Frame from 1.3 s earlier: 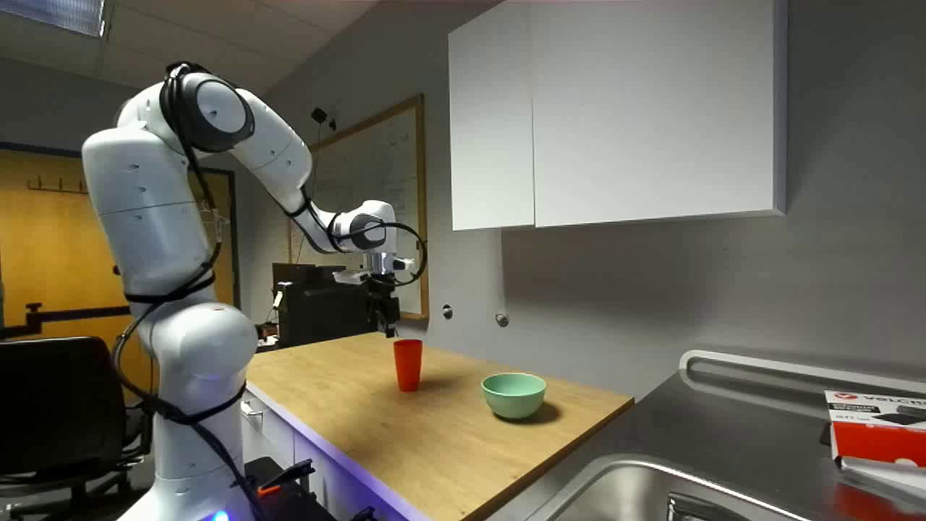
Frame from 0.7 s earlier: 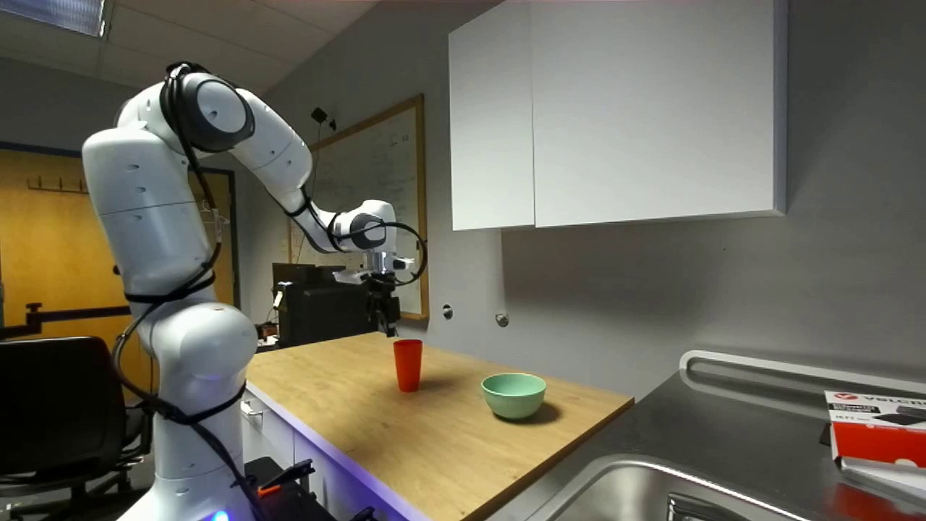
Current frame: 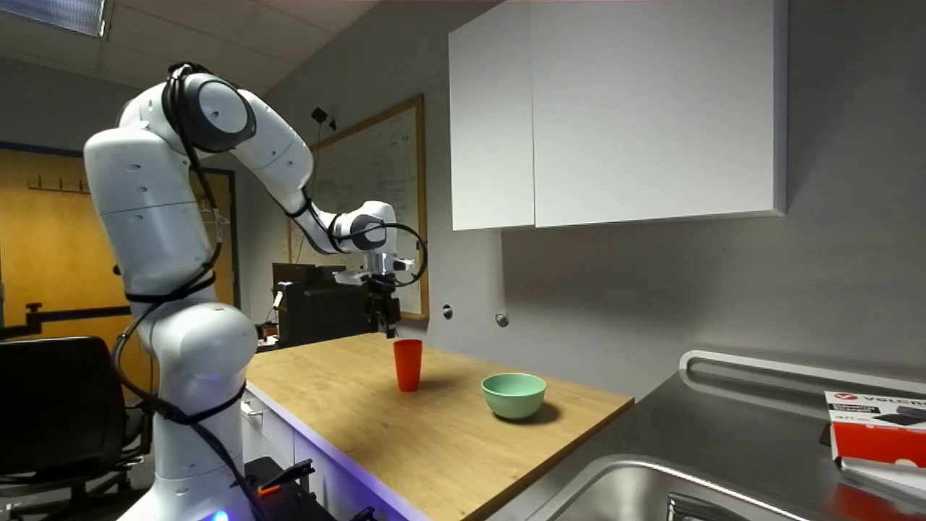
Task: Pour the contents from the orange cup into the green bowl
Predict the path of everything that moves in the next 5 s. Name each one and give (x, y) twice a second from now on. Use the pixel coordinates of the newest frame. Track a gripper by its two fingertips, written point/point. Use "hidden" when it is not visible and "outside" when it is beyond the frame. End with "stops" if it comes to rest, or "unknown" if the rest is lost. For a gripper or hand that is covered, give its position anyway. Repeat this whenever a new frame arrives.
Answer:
orange cup: (408, 365) (408, 365) (408, 365) (408, 365) (408, 364) (410, 362) (424, 355) (448, 346) (472, 337) (490, 338) (496, 344)
black robot gripper: (375, 330)/(391, 337) (376, 333)/(394, 338) (380, 330)/(399, 335) (384, 337)/(403, 341) (390, 346)/(405, 349) (398, 347)/(405, 348) (414, 340)/(419, 341) (440, 333)/(444, 332) (465, 325)/(469, 324) (485, 327)/(489, 326) (491, 342)/(496, 340)

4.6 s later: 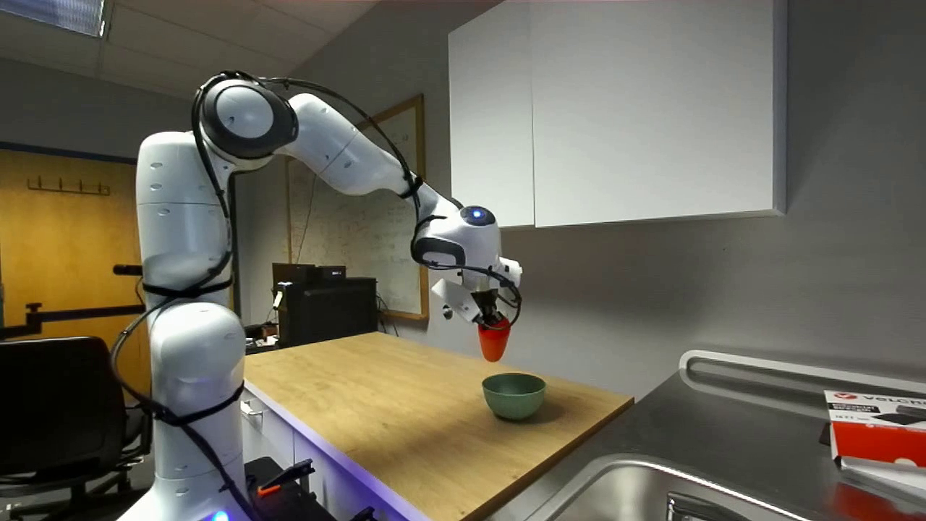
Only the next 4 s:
black robot gripper: (489, 329)/(492, 327) (492, 345)/(496, 342) (493, 349)/(498, 346) (497, 350)/(501, 347) stops

